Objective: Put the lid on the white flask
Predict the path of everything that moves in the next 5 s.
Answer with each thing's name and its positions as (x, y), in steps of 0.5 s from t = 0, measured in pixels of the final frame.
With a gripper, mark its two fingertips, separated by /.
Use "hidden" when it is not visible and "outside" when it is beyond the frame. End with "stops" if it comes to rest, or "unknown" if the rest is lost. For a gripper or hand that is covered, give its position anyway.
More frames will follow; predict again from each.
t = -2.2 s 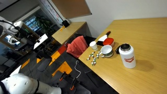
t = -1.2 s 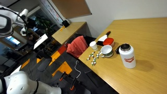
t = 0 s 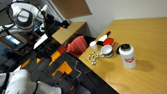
gripper: (67, 27)/(65, 27) (84, 29)/(81, 28) (95, 37)/(92, 35) (96, 36)/(93, 34) (107, 33)/(103, 30) (115, 38)/(109, 36) (116, 40)/(110, 38) (119, 42)/(113, 40) (121, 47)/(114, 44) stops

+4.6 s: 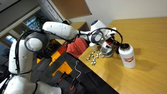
black flask lid: (120, 50) (120, 50) (120, 50) (119, 50) (119, 47) (117, 39) (115, 35) (120, 37) (124, 42) (123, 44) (124, 44)
gripper: (121, 47)/(115, 44) (122, 48)/(115, 45) (122, 48)/(117, 46) (121, 47)/(119, 47) (121, 44)/(120, 43) (119, 36)/(118, 35) (117, 30)/(116, 30) (125, 33)/(123, 32) (128, 38)/(127, 37) (127, 40)/(126, 39) (127, 40)/(126, 39)

